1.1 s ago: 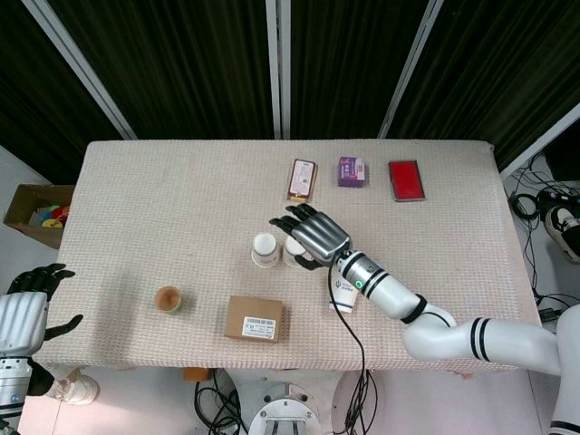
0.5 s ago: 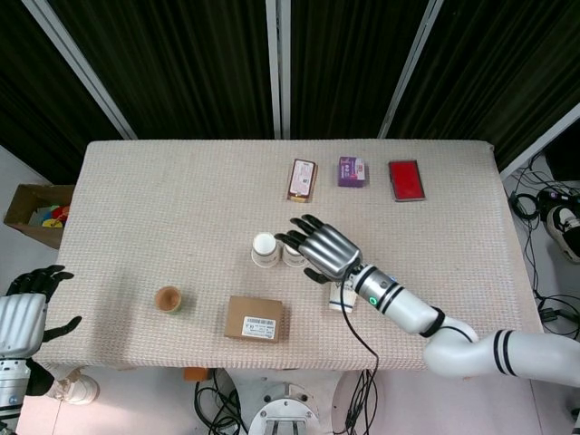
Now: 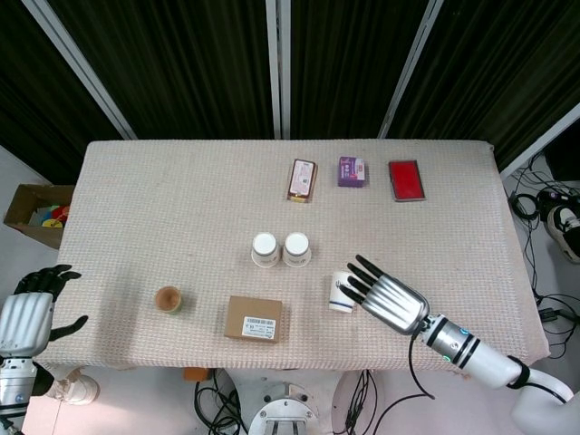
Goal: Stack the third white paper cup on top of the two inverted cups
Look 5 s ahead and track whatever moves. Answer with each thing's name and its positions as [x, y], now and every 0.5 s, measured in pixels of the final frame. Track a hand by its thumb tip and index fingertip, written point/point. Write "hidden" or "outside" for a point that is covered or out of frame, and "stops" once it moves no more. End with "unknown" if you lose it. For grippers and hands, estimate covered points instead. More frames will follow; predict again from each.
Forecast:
white paper cup: [343, 292] [343, 292] [345, 292] [345, 290] [331, 278] [310, 236] [283, 232] [274, 233] [275, 235] stops
left robot hand: [87, 317]/[81, 275] [82, 321]/[73, 280] [79, 322]/[69, 280] [75, 323]/[65, 282] [79, 324]/[70, 283] [83, 324]/[75, 284] stops
right robot hand: [353, 304]/[339, 285] [348, 304]/[336, 294] [347, 307]/[328, 300] [345, 308]/[326, 300] [336, 298]/[321, 271] [310, 251]/[310, 220] [280, 242]/[282, 213] [271, 242]/[273, 215] [272, 244]/[274, 218] [275, 244]/[277, 218] [277, 243]/[277, 215]

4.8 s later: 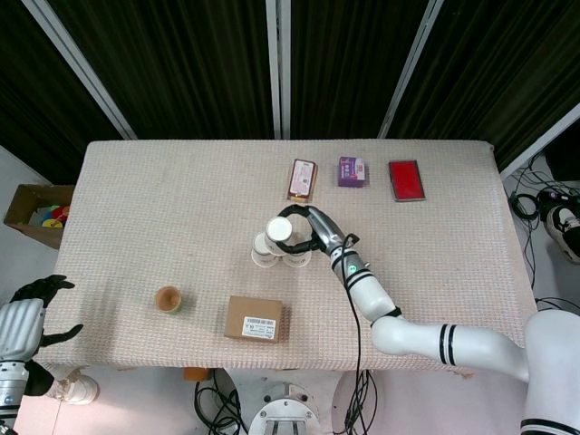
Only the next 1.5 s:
left robot hand: [82, 325]/[75, 285] [82, 324]/[74, 285] [82, 320]/[73, 280] [69, 308]/[59, 267]
right robot hand: [276, 243]/[277, 217] [277, 245]/[275, 212] [289, 247]/[295, 188] [435, 257]/[450, 204]

